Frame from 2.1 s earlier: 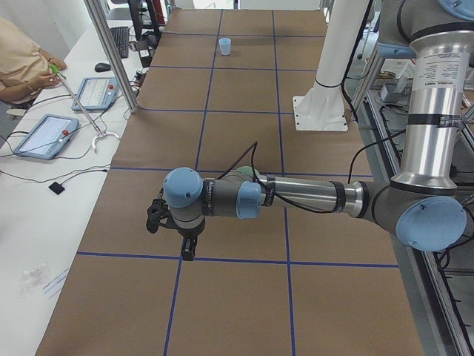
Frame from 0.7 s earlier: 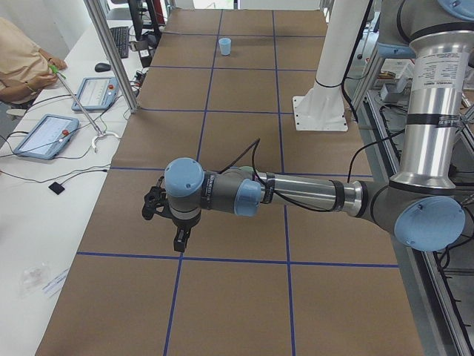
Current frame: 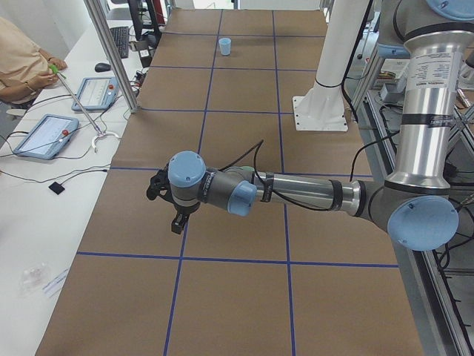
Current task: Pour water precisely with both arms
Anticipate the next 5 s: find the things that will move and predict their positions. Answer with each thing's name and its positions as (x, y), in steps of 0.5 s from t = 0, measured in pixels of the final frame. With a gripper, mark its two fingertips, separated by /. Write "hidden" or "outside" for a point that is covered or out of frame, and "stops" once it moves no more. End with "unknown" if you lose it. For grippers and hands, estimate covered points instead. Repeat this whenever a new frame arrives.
light green bowl: (246, 179) hidden hidden hidden hidden (245, 176) (245, 166) (240, 149) (231, 126) (224, 108) (224, 107)
robot's left gripper: (182, 225)/(194, 202) (197, 207)/(205, 186) (222, 201)/(227, 183) (242, 196)/(246, 178) (244, 194)/(246, 184) (244, 192)/(244, 188) (246, 180)/(246, 180) (236, 154)/(236, 154) (226, 130)/(226, 129) (222, 114)/(222, 113) (223, 113)/(223, 113)

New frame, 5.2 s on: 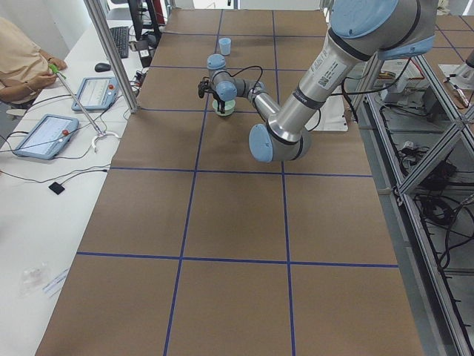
robot's left gripper: (223, 114)/(223, 113) (219, 115)/(220, 104) (209, 120)/(213, 107) (198, 144)/(206, 130) (188, 168)/(198, 151) (190, 176)/(200, 158) stops
robot's right gripper: (228, 6)/(227, 1) (228, 6)/(227, 1) (226, 7)/(226, 2) (225, 10)/(227, 5) (224, 16)/(229, 10) (223, 25)/(230, 18) (227, 37)/(235, 30) (228, 47)/(236, 40) (227, 53)/(236, 45) (223, 56)/(232, 48) (219, 54)/(228, 46)

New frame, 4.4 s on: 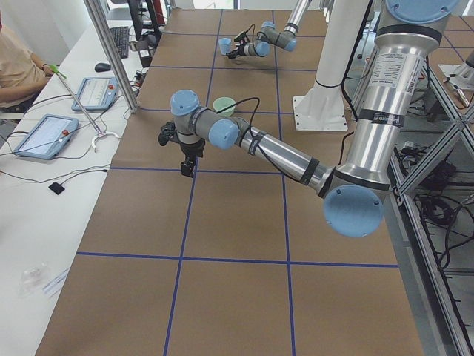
light blue cup: (225, 47) (225, 46) (224, 46) (223, 46) (220, 45) (217, 43) (217, 47) (220, 54) (228, 61) (231, 66) (230, 69)
robot's right gripper: (226, 55)/(234, 47) (219, 55)/(228, 48) (218, 51)/(227, 44) (216, 47)/(225, 40) (214, 44)/(221, 39) (210, 46)/(216, 41) (210, 53)/(213, 48) (217, 62)/(216, 56) (229, 71)/(223, 65) (233, 72)/(224, 68) (234, 77)/(224, 73)

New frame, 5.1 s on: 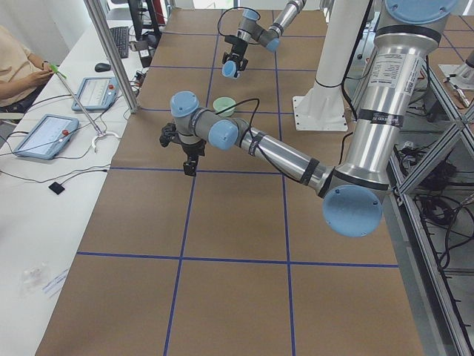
light blue cup: (230, 70) (229, 74) (227, 78) (227, 81) (227, 82) (228, 83) (228, 84) (228, 82) (227, 80) (226, 77) (222, 73)
robot's right gripper: (233, 78)/(224, 74) (232, 83)/(222, 79) (231, 87)/(222, 83) (231, 90)/(222, 85) (232, 91)/(223, 85) (232, 91)/(223, 86) (233, 91)/(224, 85) (233, 90)/(224, 84) (233, 88)/(224, 82) (228, 86)/(221, 80) (220, 84)/(217, 77)

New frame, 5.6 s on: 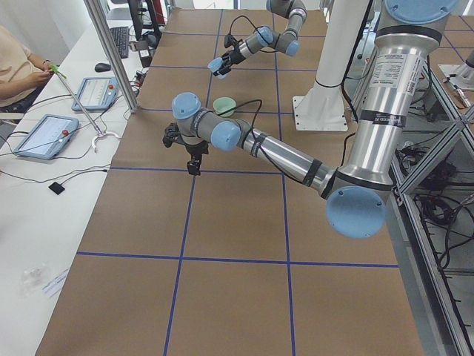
light blue cup: (218, 67) (221, 59) (223, 50) (226, 41) (227, 42) (228, 45) (229, 45) stops
robot's right gripper: (212, 73)/(214, 66) (212, 61)/(216, 55) (215, 52)/(220, 46) (220, 45)/(225, 39) (221, 44)/(227, 39) (221, 46)/(228, 38) (221, 47)/(229, 39) (225, 51)/(232, 44) (229, 53)/(235, 46) (229, 52)/(235, 46) (225, 56)/(231, 50)

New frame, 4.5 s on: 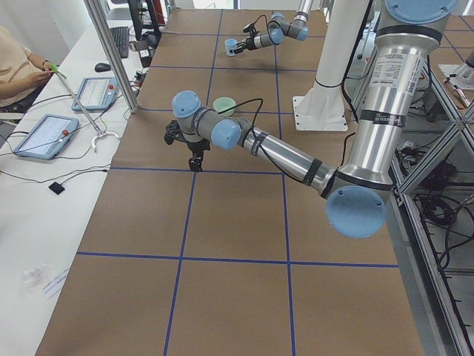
robot's left gripper: (200, 170)/(207, 151) (200, 170)/(207, 151) (197, 163)/(204, 144) (194, 144)/(198, 126) (203, 125)/(206, 110) (213, 111)/(213, 97) (220, 110)/(219, 98) (222, 116)/(221, 104) (222, 119)/(222, 107) (223, 115)/(223, 112) (219, 111)/(219, 111)
robot's right gripper: (229, 52)/(235, 46) (225, 56)/(231, 50) (210, 45)/(216, 38) (202, 24)/(205, 15) (205, 6)/outside (216, 1)/outside outside stops

